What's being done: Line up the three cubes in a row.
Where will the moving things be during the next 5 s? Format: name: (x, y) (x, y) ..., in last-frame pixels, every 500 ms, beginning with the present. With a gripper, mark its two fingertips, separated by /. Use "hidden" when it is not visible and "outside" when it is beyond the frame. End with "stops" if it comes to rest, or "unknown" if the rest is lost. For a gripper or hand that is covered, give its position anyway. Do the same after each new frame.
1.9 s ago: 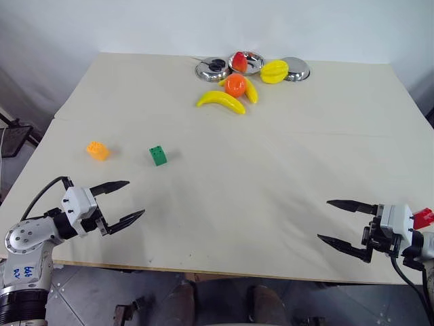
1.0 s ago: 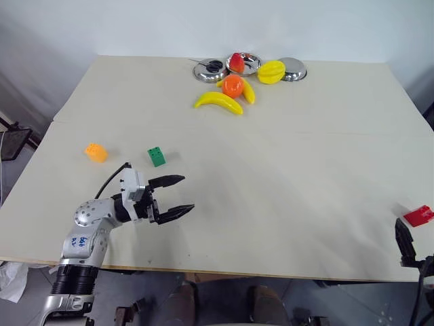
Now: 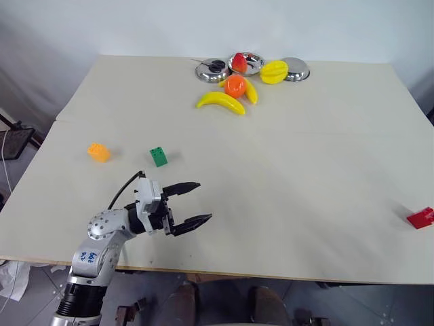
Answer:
red cube: (421, 218) (425, 219) (424, 218) (427, 225) (430, 226) (422, 219) (427, 219) (397, 207) (335, 189) (304, 183) (303, 183)
orange cube: (99, 152) (102, 152) (100, 153) (100, 153) (101, 153) (93, 158) (95, 157) (93, 157) (94, 157) (91, 157) (89, 158)
left gripper: (201, 184)/(212, 215) (212, 188)/(222, 222) (214, 191)/(223, 225) (212, 186)/(220, 221) (210, 192)/(220, 226) (226, 196)/(231, 234) (223, 196)/(230, 233) (221, 194)/(228, 231) (213, 192)/(221, 226) (206, 190)/(214, 222) (196, 187)/(206, 218)
right gripper: outside outside (433, 204)/(412, 221) (424, 209)/(416, 215) (416, 205)/(433, 235) (426, 214)/(420, 224) (427, 214)/(419, 224) (395, 203)/(388, 215) (334, 184)/(331, 200) (304, 176)/(303, 193) (298, 168)/(304, 193)

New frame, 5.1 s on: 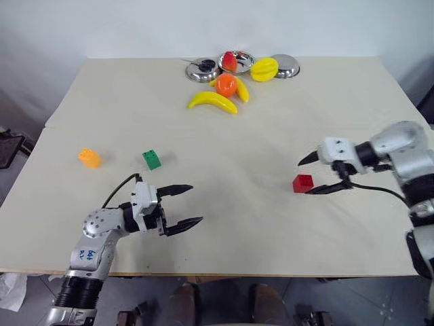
green cube: (152, 160) (153, 159) (161, 157) (153, 159) (167, 160) (221, 173) (267, 184) (264, 187) (260, 186) stops
orange cube: (89, 158) (91, 157) (100, 153) (92, 156) (93, 155) (95, 153) (96, 153) (96, 153) (92, 155) stops
left gripper: (193, 187)/(203, 217) (110, 190)/(133, 205) (97, 187)/(122, 201) (149, 144)/(167, 160) (164, 156)/(176, 166) (220, 167)/(228, 180) (267, 176)/(272, 192) (262, 173)/(265, 193) (206, 144)/(209, 175) (82, 162)/(111, 177) (83, 160)/(108, 170)
right gripper: (297, 165)/(304, 193) (350, 168)/(340, 199) (353, 167)/(336, 196) (343, 171)/(329, 200) (349, 175)/(333, 205) (361, 188)/(344, 218) (370, 198)/(353, 230) (364, 202)/(348, 232) (337, 187)/(325, 223) (309, 191)/(299, 231) (310, 191)/(300, 229)

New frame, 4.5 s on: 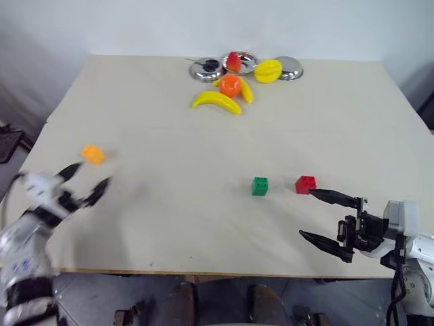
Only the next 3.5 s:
orange cube: (93, 154) (92, 154) (91, 155) (89, 153) (180, 167) (206, 181) (214, 182) (216, 182)
left gripper: (82, 162)/(111, 177) (83, 160)/(108, 170) (84, 157)/(106, 162) (83, 153)/(102, 153) (181, 162)/(187, 177) (207, 175)/(211, 191) (216, 175)/(218, 191) (218, 173)/(220, 192)
right gripper: (309, 191)/(299, 231) (310, 191)/(300, 229) (311, 191)/(300, 228) (313, 193)/(301, 229) (353, 206)/(339, 242) (356, 210)/(340, 247) stops

